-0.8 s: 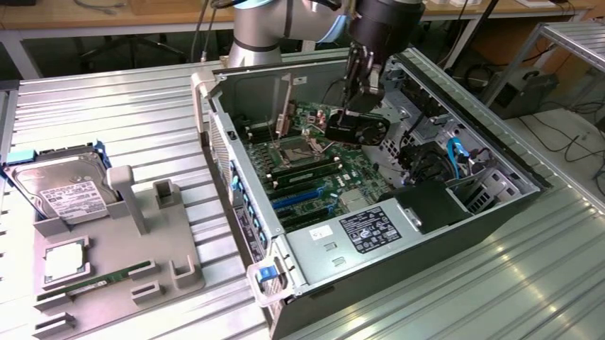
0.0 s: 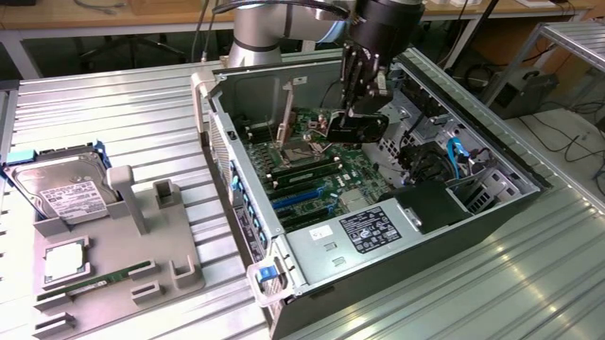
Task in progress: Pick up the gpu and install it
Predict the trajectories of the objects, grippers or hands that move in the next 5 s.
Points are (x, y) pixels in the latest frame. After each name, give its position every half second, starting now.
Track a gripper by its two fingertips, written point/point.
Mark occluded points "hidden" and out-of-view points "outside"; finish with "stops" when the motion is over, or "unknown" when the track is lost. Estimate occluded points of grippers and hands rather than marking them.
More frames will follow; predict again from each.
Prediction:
graphics card with metal bracket: (337, 127) (334, 131) (332, 135) (329, 139) (324, 146) (320, 153) (315, 159) (311, 164) (308, 169) (305, 173) (302, 177)
gripper: (345, 118)/(348, 125) (345, 119)/(349, 126) (343, 122)/(348, 129) (335, 128)/(340, 135) (324, 133)/(329, 141) (319, 141)/(324, 149) (318, 148)/(323, 156) (317, 153)/(322, 161) (314, 158)/(319, 166) (311, 163)/(316, 171) (310, 167)/(314, 174)

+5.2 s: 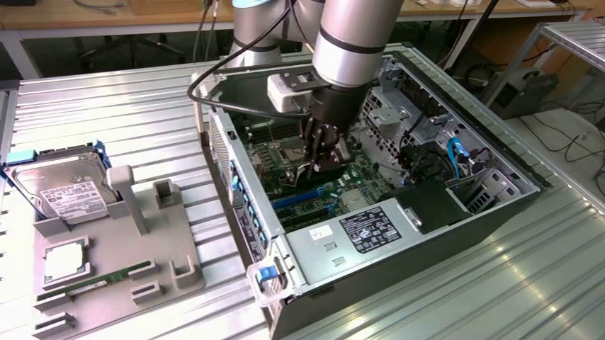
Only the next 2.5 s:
gripper: (309, 168)/(314, 176) (307, 173)/(312, 180) (305, 176)/(310, 183) stops

